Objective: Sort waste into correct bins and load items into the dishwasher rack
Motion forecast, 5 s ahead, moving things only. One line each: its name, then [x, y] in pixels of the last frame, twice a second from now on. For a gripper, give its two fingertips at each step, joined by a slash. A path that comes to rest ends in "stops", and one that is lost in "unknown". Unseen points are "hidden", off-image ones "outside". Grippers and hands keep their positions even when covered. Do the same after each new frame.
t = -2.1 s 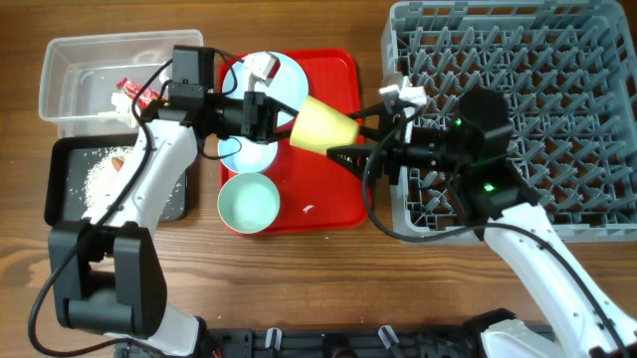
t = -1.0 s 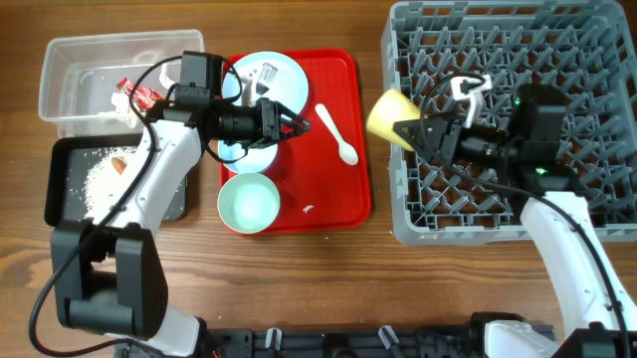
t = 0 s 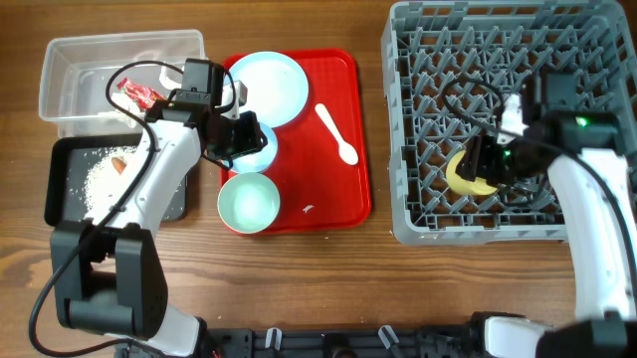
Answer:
yellow cup: [470, 174] [466, 181] [462, 188] stops
robot's left gripper: [255, 144]/[266, 141] [253, 144]/[265, 141] [253, 144]/[265, 141] [253, 144]/[264, 141] [190, 134]/[219, 123] [113, 150]/[161, 121] stops
robot's right gripper: [459, 172]/[490, 181] [455, 170]/[485, 178] [452, 172]/[488, 181] [445, 170]/[494, 182] [424, 120]/[474, 123] [292, 144]/[329, 134] [271, 193]/[292, 188] [273, 193]/[285, 192] [279, 194]/[279, 194] [367, 108]/[368, 108] outside

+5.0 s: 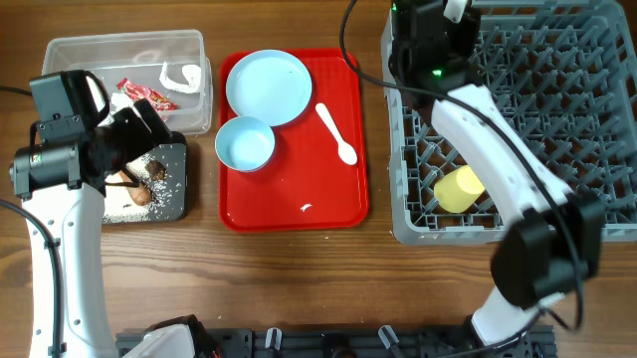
green bowl: hidden [452, 5] [435, 11] [418, 17] [417, 24] [416, 31] stops
light blue bowl: [245, 144] [245, 144] [245, 144] [245, 144] [245, 144] [245, 144] [245, 144] [245, 144] [250, 143] [257, 141] [379, 72]
robot's right gripper: outside [463, 6]/[464, 5] [448, 16]/[448, 16] [428, 30]/[459, 10] [390, 28]/[422, 10] [312, 58]/[353, 39] [259, 122]/[298, 123] [266, 136]/[289, 143] [268, 147]/[273, 149] [279, 147]/[279, 147] [386, 70]/[386, 70]

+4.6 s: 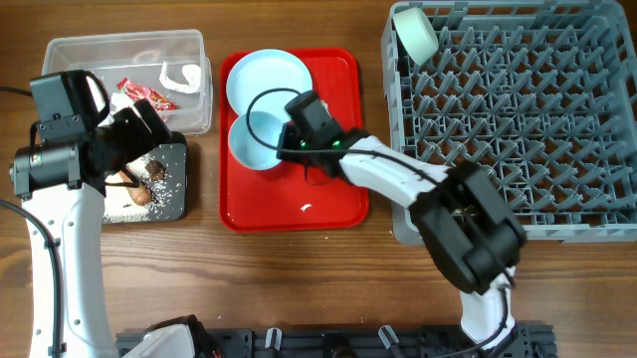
light blue bowl: [258, 140] [409, 54] [472, 70] [457, 76] [442, 82] [422, 106] [421, 113] stops
robot's right gripper: [287, 143]/[287, 143] [444, 48]/[445, 48] [484, 54]/[484, 54] [460, 60]/[460, 60] [438, 72]/[449, 53] [404, 64]/[425, 33] [360, 53]/[391, 25] [269, 139]/[313, 119] [307, 79]/[334, 86] [282, 109]/[295, 112] [295, 112]/[307, 116]

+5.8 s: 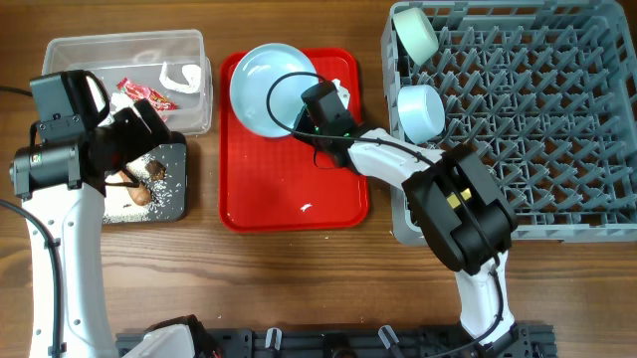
light blue plate: [275, 89] [287, 77] [300, 65] [361, 56] [456, 50] hidden [480, 87] stops
robot's right gripper: [302, 123]/[305, 125] [302, 128]/[302, 128] [325, 105]/[325, 105] [483, 58]/[483, 58] [542, 36]/[543, 36] [523, 39]/[524, 39] [470, 57]/[505, 40] [427, 88]/[480, 74] [371, 97]/[413, 87] [316, 147]/[342, 131] [326, 142]/[341, 133]

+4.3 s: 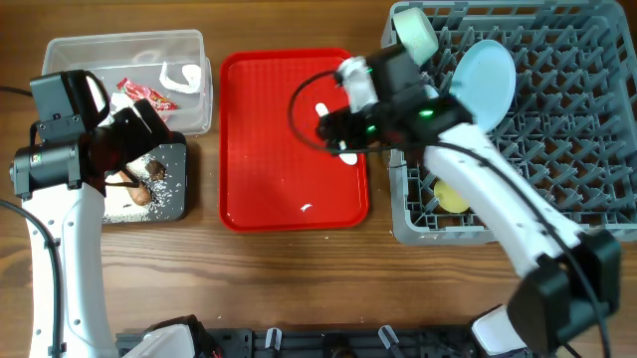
white plastic spoon: [337, 135] [337, 135] [339, 134] [344, 130] [343, 125] hidden hidden [496, 148] stops
robot's right gripper: [316, 136]/[354, 118] [318, 143]/[338, 130] [340, 135]/[352, 128] [345, 131]/[352, 127] [343, 129]/[344, 128] [354, 93]/[355, 93] [521, 107]/[522, 108] [514, 144]/[514, 145] [506, 140]/[508, 148] [500, 153]/[502, 159] [507, 101]/[514, 118]

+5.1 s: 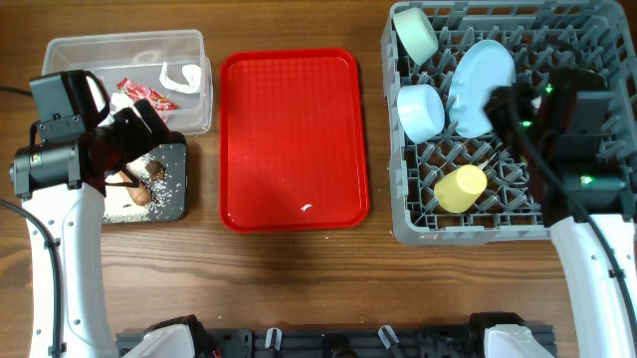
robot's left gripper: [114, 150]/[161, 122] [114, 150]/[161, 122] [114, 150]/[161, 122] [113, 150]/[161, 122] [114, 150]/[161, 122] [113, 150]/[161, 122] [113, 150]/[161, 122] [114, 150]/[161, 122] [114, 150]/[161, 122] [114, 157]/[164, 131] [162, 177]/[218, 180]
robot's right gripper: [479, 90]/[491, 104] [380, 168]/[432, 161] [443, 235]/[501, 235] [476, 242]/[519, 267] [477, 181]/[536, 189] [455, 166]/[508, 167] [444, 184]/[494, 181] stops

